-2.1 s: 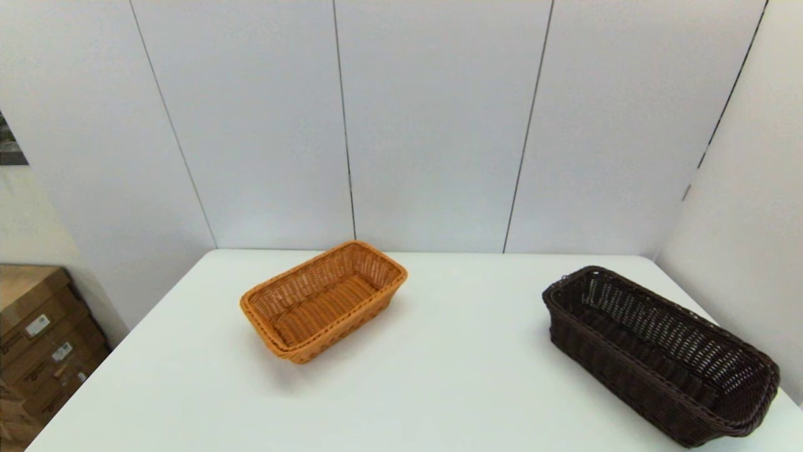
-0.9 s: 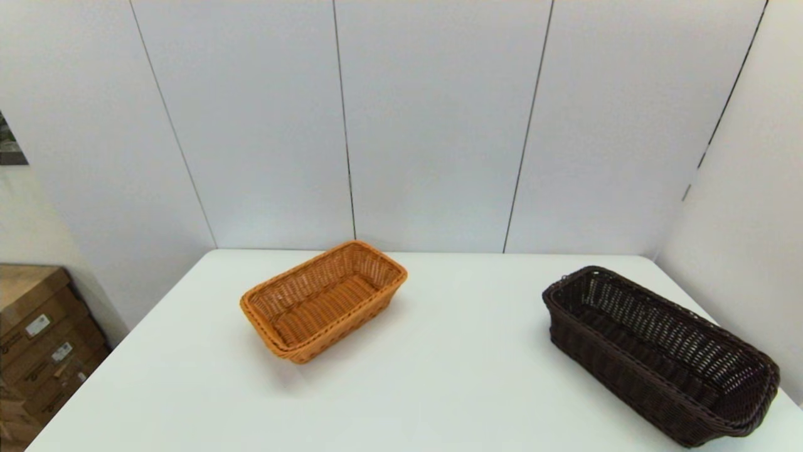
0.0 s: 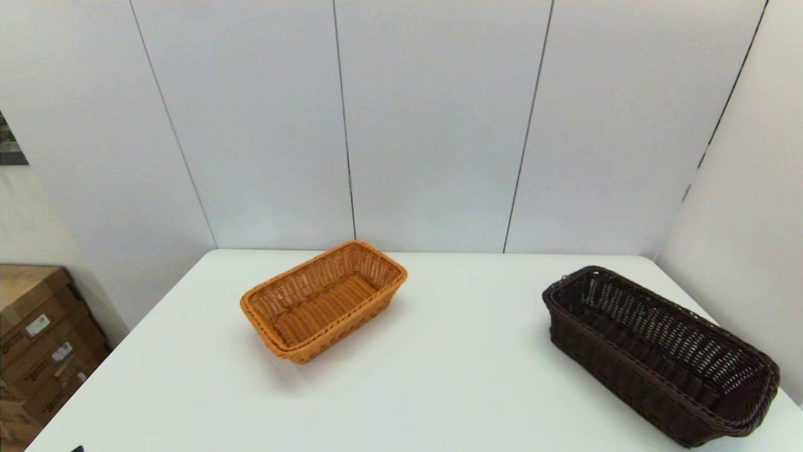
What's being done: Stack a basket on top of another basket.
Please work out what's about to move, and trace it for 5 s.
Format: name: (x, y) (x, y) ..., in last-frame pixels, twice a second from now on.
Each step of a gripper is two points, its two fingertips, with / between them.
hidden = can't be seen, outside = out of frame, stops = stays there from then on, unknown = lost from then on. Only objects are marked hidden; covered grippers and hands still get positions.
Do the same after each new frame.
orange wicker basket: (325, 303) (325, 303) (325, 303) (325, 303) (325, 303) (325, 303) (325, 303) (325, 303) (330, 303) (335, 304) (344, 307)
robot's left gripper: outside/(79, 441) (92, 365)/(170, 350) (139, 373)/(211, 338) (189, 365)/(253, 325) (228, 350)/(282, 310) (242, 348)/(291, 310) (246, 354)/(291, 317) (249, 353)/(294, 318) (269, 338)/(279, 330) (271, 336)/(277, 331) (282, 323)/(288, 318)

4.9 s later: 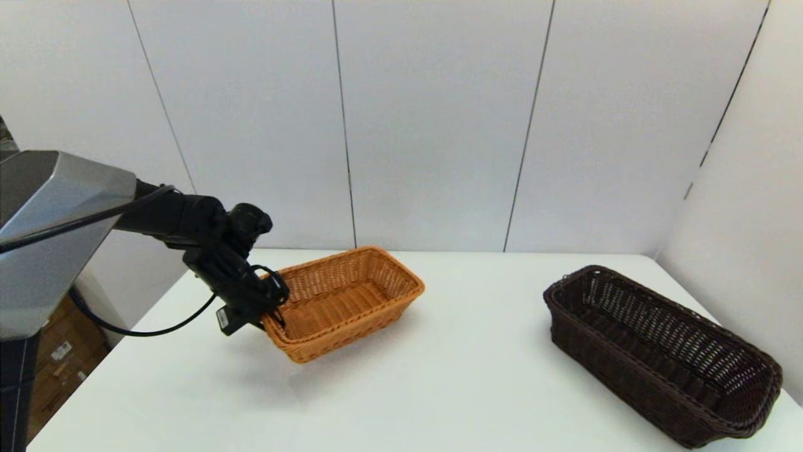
orange wicker basket: (340, 305) (368, 319) (398, 342) (413, 350) (416, 346) (420, 343) stops
robot's left gripper: (280, 325)/(286, 321) (296, 332)/(303, 327) (317, 348)/(324, 346) (343, 349)/(349, 347) (344, 344)/(350, 342) (348, 343)/(354, 341) (349, 343)/(355, 341) (348, 344)/(355, 342) (337, 347)/(367, 337) (328, 326)/(371, 311) (279, 305)/(337, 286)

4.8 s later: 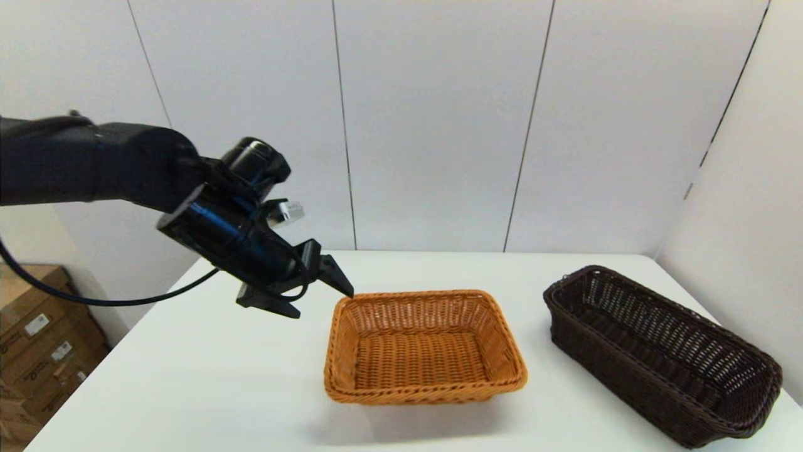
robot's left gripper: (305, 310)/(357, 291) (212, 340)/(278, 338) (70, 441)/outside outside outside outside outside outside outside stops

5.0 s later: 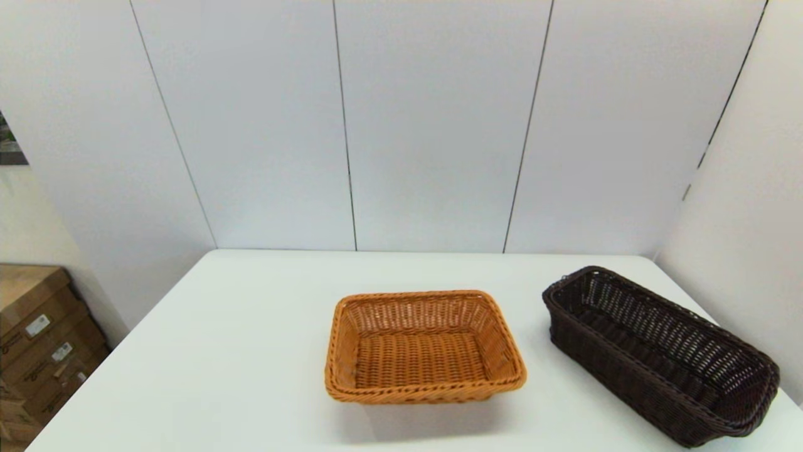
robot's right gripper: outside outside outside outside (789, 389)/outside (685, 319)/(760, 334) (663, 331)/(739, 357) (682, 343)/(766, 376) (705, 355)/(796, 401) (707, 370)/(799, 424) (702, 382)/(791, 435)

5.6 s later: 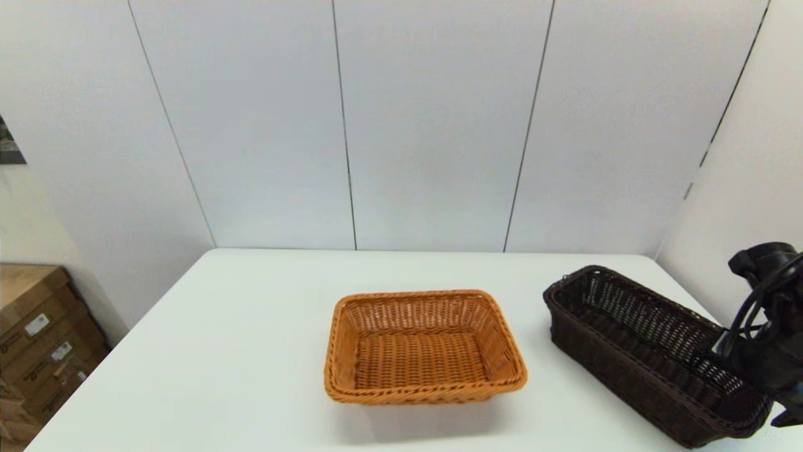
dark brown wicker basket: (659, 354) (659, 354) (659, 354) (659, 354) (659, 354) (658, 354) (648, 347) (644, 345) (637, 335) (640, 313) (629, 267)
robot's right gripper: (688, 378)/(767, 428) (683, 383)/(759, 433) (689, 387)/(765, 438) (691, 388)/(766, 439) (689, 389)/(762, 440) (697, 396)/(752, 435) (719, 411)/(729, 418) (714, 404)/(723, 412) (703, 382)/(711, 390) (702, 368)/(709, 376) (692, 320)/(698, 328)

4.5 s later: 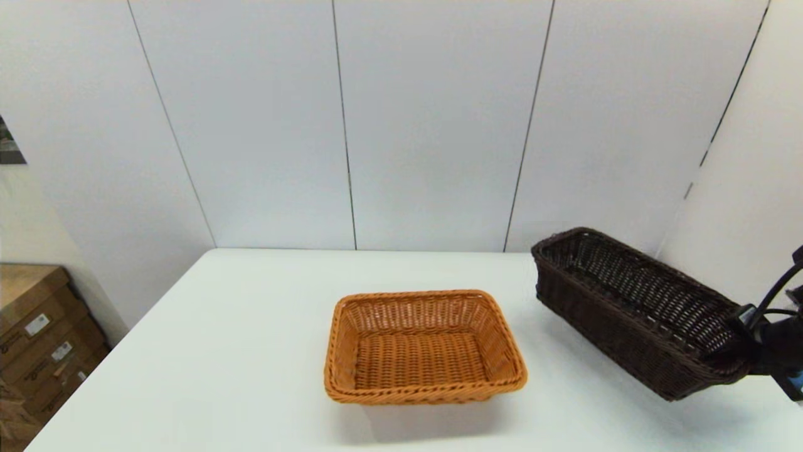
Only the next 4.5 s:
dark brown wicker basket: (640, 311) (623, 267) (545, 265) (473, 280) (424, 300) (420, 311) (421, 318) (411, 315) (402, 315) (399, 314)
robot's right gripper: (702, 366)/(709, 374) (689, 317)/(695, 325) (619, 306)/(626, 313) (556, 311)/(563, 318) (513, 319)/(521, 324) (511, 321)/(519, 324) (507, 324)/(514, 327) (490, 317)/(498, 319) (480, 314)/(488, 317) (477, 316)/(484, 318)

